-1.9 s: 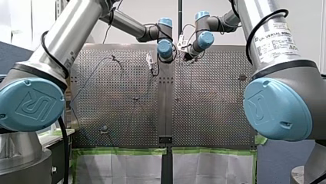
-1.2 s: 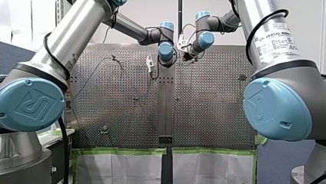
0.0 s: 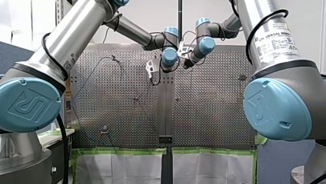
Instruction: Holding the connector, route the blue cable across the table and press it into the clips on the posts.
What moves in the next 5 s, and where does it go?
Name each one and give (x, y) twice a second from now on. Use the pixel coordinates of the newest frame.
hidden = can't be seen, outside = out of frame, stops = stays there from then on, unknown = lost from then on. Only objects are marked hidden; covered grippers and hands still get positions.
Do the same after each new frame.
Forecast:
blue cable with connector: (122, 84) (124, 85) (128, 87) (131, 89) (134, 89) (136, 90) stops
robot's left gripper: (167, 68) (167, 76) (169, 91) (171, 102) (173, 104) (170, 101) (167, 107) (169, 100) (168, 104) (169, 98) (170, 96)
robot's right gripper: (185, 65) (189, 77) (191, 87) (192, 95) (193, 97) (195, 98) (199, 98) (203, 98) stops

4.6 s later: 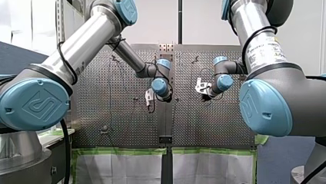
robot's left gripper: (169, 97) (172, 96) (184, 95) (188, 97) (191, 90) (190, 97) (191, 101) (191, 100) (190, 102) (191, 101) (192, 96)

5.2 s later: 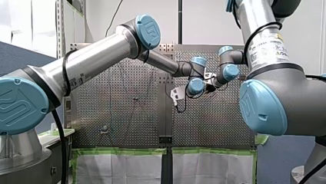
robot's left gripper: (189, 92) (190, 80) (192, 64) (192, 62) (189, 62) (186, 65) (188, 66) (191, 67) (189, 70) (193, 63) (192, 53)
robot's right gripper: (207, 90) (208, 76) (208, 61) (208, 56) (208, 56) (210, 58) stops

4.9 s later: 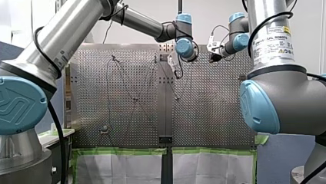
robot's left gripper: (192, 55) (188, 45) (187, 37) (180, 27) (181, 50) (180, 75) (174, 92) (159, 97) (150, 104) (144, 109) (137, 116)

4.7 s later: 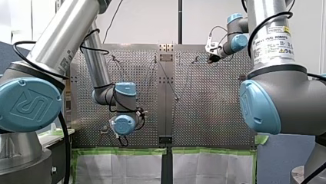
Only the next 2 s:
robot's left gripper: (141, 111) (136, 117) stops

